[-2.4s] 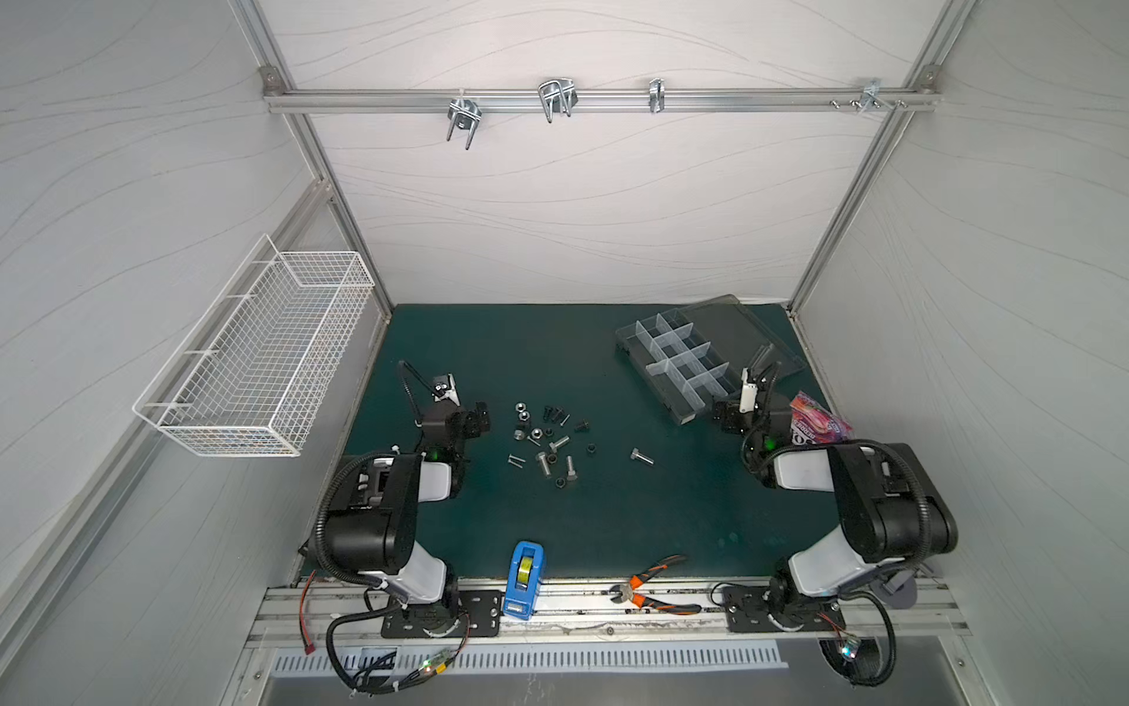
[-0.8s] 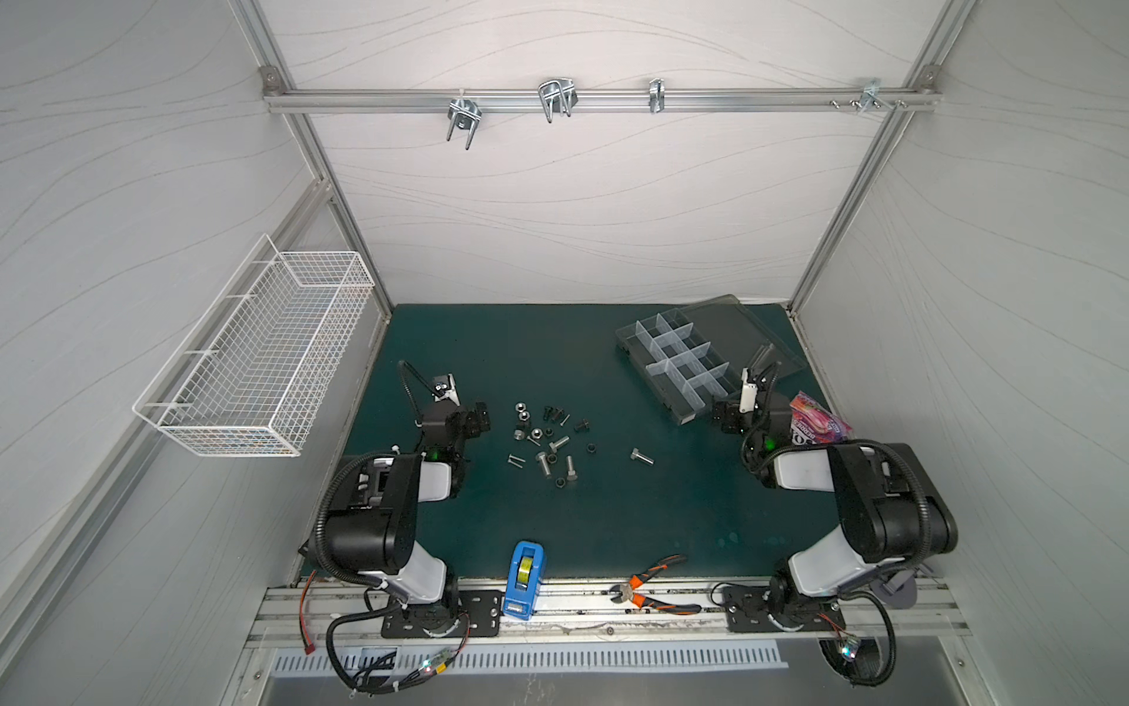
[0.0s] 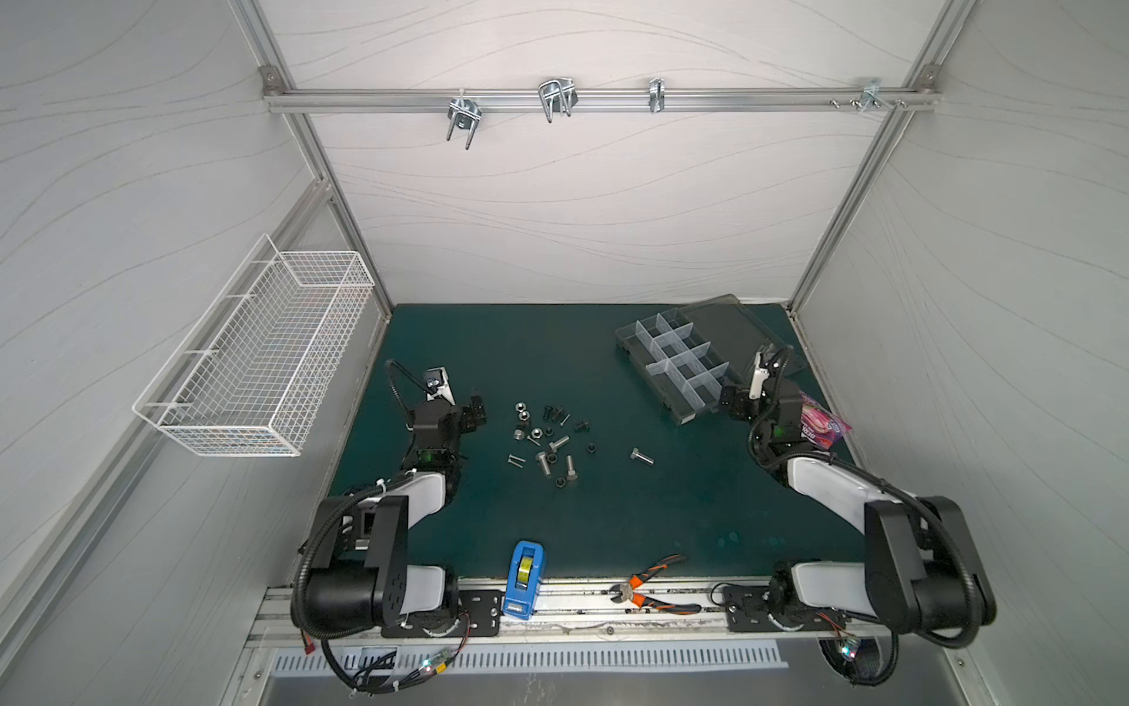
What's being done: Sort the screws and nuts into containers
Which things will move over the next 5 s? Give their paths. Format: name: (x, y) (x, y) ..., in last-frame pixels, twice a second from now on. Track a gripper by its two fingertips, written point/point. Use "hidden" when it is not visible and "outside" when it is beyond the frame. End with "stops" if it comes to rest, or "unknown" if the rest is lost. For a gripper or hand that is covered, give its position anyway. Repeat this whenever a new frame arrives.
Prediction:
silver hex bolt: (642, 457) (642, 457) (642, 457) hidden hidden hidden hidden hidden hidden (683, 409) hidden
right gripper: (720, 402)/(727, 390) (683, 446)/(684, 429) (654, 478)/(648, 460) (649, 470)/(644, 456) (645, 462)/(639, 453) (642, 455)/(637, 448) (673, 408)/(669, 401) (684, 396)/(680, 389) (684, 401)/(679, 392) (684, 406)/(677, 395) (637, 425)/(630, 413)

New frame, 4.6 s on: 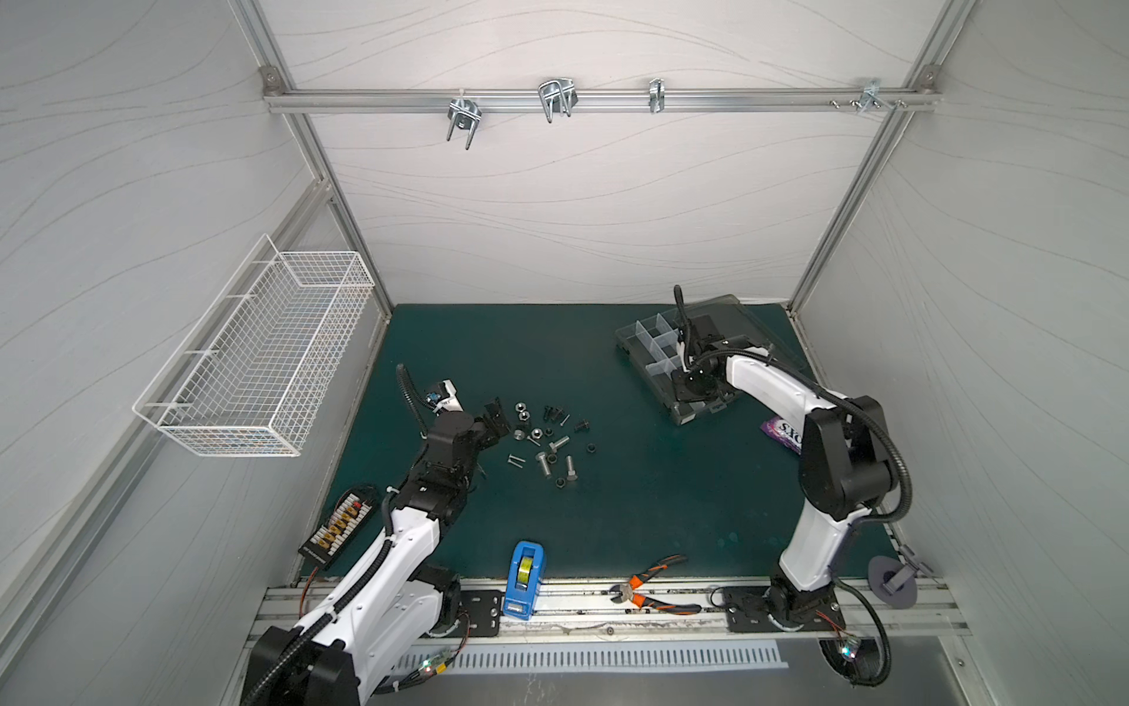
right gripper: (684, 402)/(677, 392) (624, 435)/(616, 423) (571, 473)/(563, 461) (571, 475)/(564, 464) (571, 473)/(566, 466) (573, 473)/(568, 466) (595, 480)/(589, 471) (595, 480)/(589, 471) (596, 480)/(589, 471) (595, 477)/(589, 470) (602, 468)/(596, 461)

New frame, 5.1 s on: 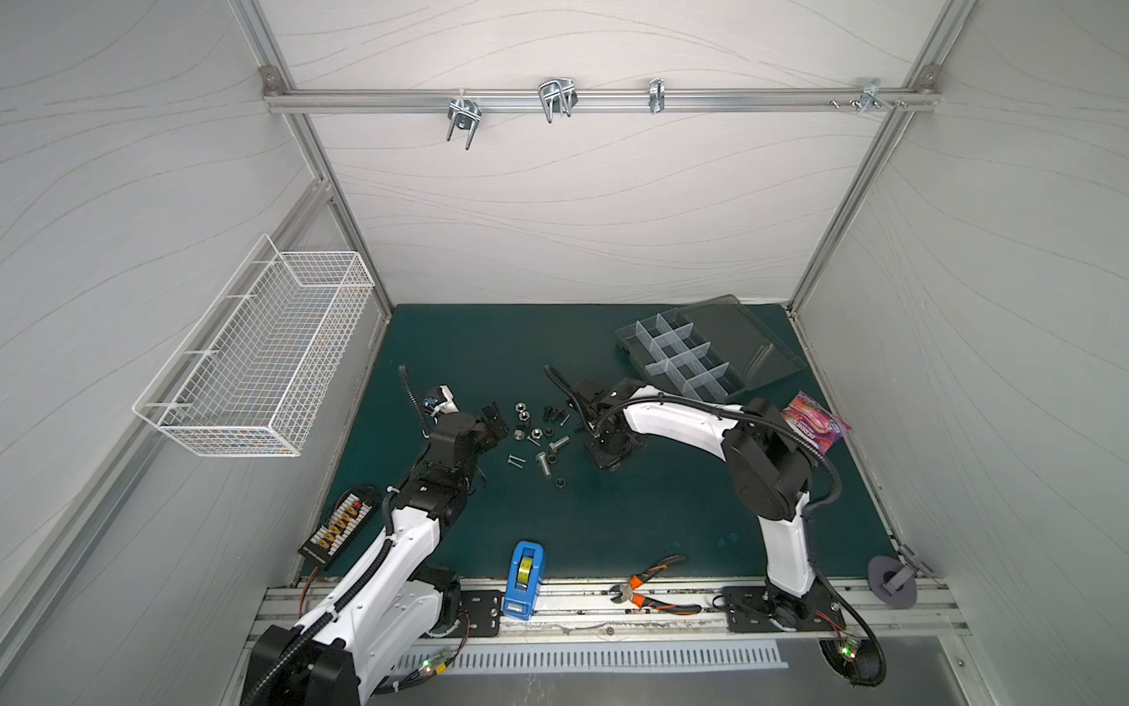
right gripper: (603, 466)/(598, 459) (650, 407)/(646, 400) (673, 391)/(667, 383) (673, 392)/(665, 383) (637, 420)/(629, 409) (580, 463)/(570, 451) (555, 477)/(545, 465) (551, 474)/(542, 463) (547, 471)/(539, 461) (545, 468)/(539, 461) (563, 461)/(558, 454)

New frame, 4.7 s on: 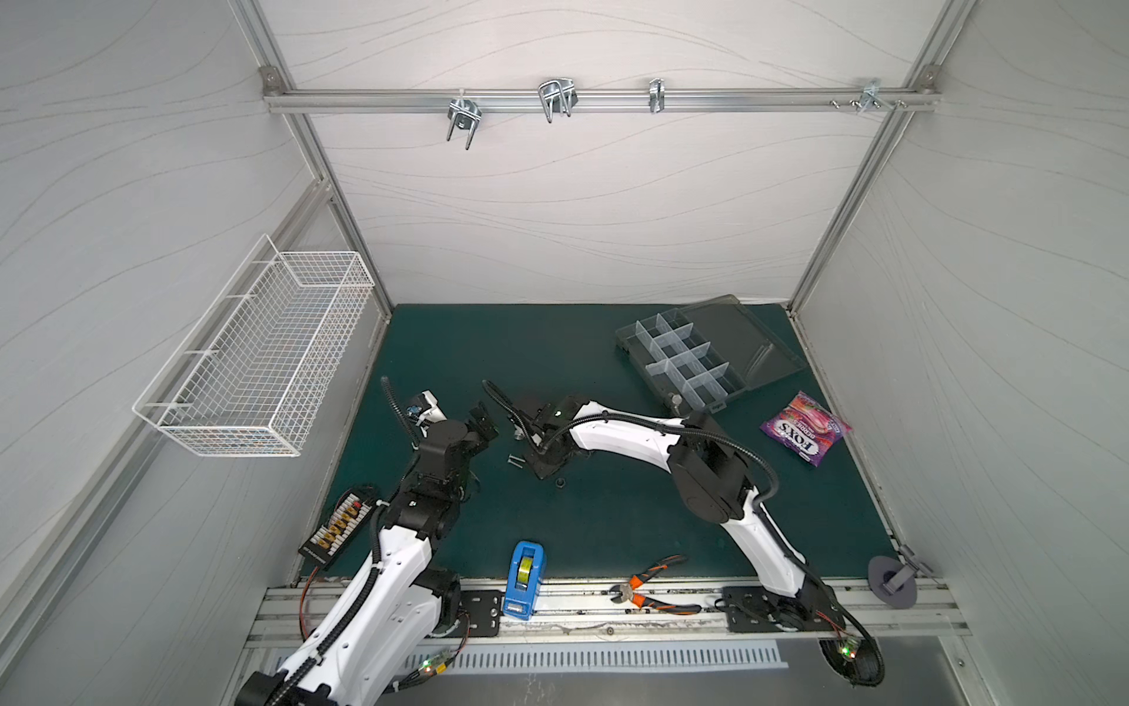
right gripper: (545, 468)/(540, 461) (579, 454)/(574, 447) (617, 437)/(612, 430) (655, 420)/(650, 413) (682, 407)/(677, 400) (675, 400)/(670, 393) (674, 397)/(667, 388) (673, 391)/(666, 382) (670, 385)/(663, 376) (631, 416)/(623, 405) (598, 442)/(589, 429)

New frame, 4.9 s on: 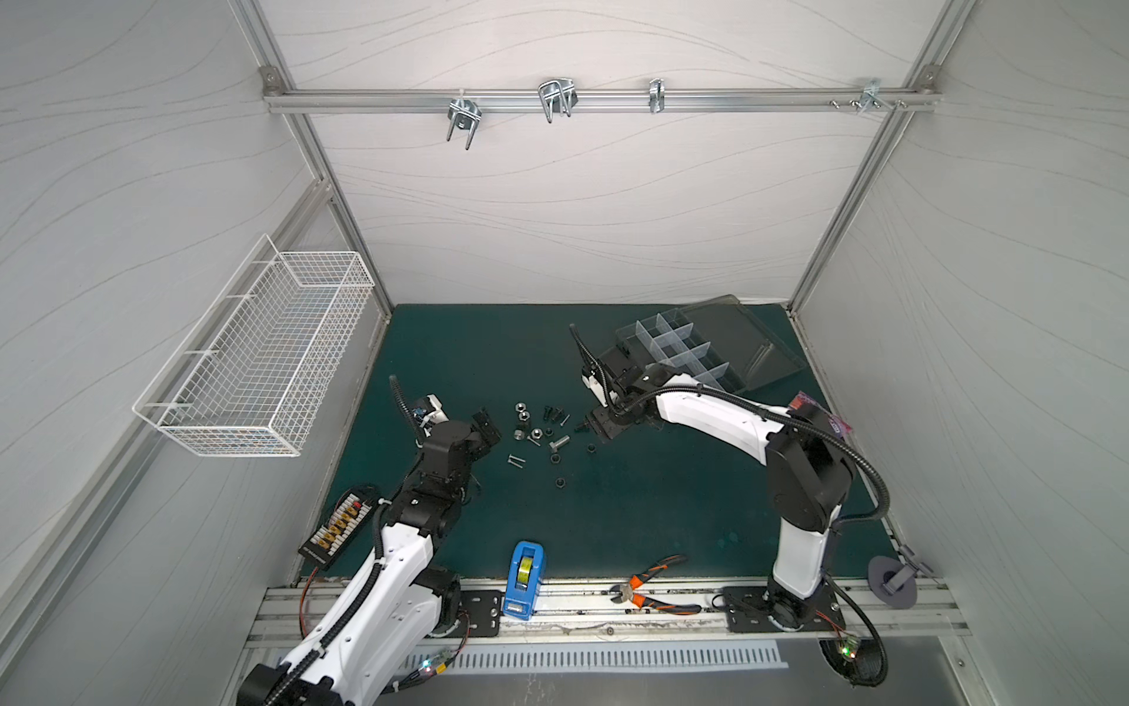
right gripper: (602, 439)/(593, 427) (588, 447)/(578, 436) (577, 453)/(566, 443) (568, 455)/(557, 445) (562, 454)/(553, 445) (561, 453)/(554, 445) (563, 453)/(556, 445) (570, 450)/(563, 443) (591, 441)/(584, 434) (635, 423)/(628, 414) (679, 404)/(672, 395)

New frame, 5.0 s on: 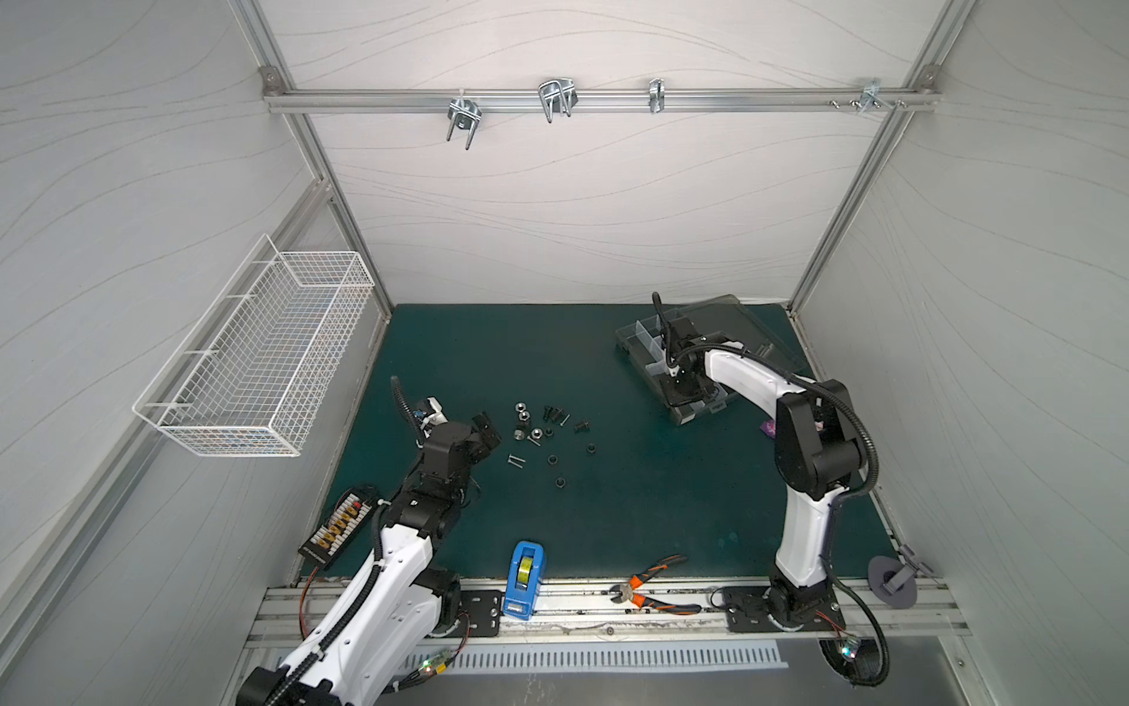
right gripper: (679, 404)/(672, 395) (664, 409)/(657, 399) (650, 414)/(643, 403) (614, 436)/(606, 423) (595, 449)/(586, 438) (595, 450)/(586, 442) (595, 452)/(587, 445) (595, 452)/(587, 447) (595, 452)/(589, 447) (630, 419)/(625, 414) (682, 399)/(677, 393)

